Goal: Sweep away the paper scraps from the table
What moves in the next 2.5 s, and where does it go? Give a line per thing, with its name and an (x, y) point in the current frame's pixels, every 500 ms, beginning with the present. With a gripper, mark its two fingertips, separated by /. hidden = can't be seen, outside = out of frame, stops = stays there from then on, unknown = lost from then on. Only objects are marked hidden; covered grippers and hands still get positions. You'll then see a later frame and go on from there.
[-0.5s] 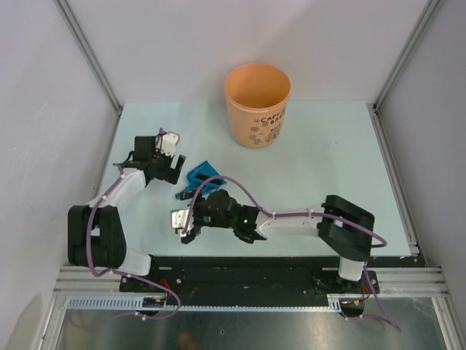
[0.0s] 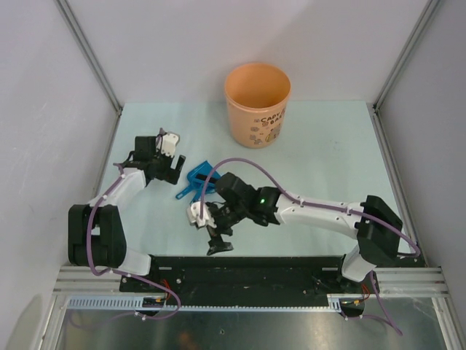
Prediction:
robot's right gripper: (207, 253)/(197, 226) (251, 213)/(262, 194) (297, 180)/(322, 175) (323, 175)/(348, 179) (324, 176)/(348, 179) (324, 170)/(349, 174)

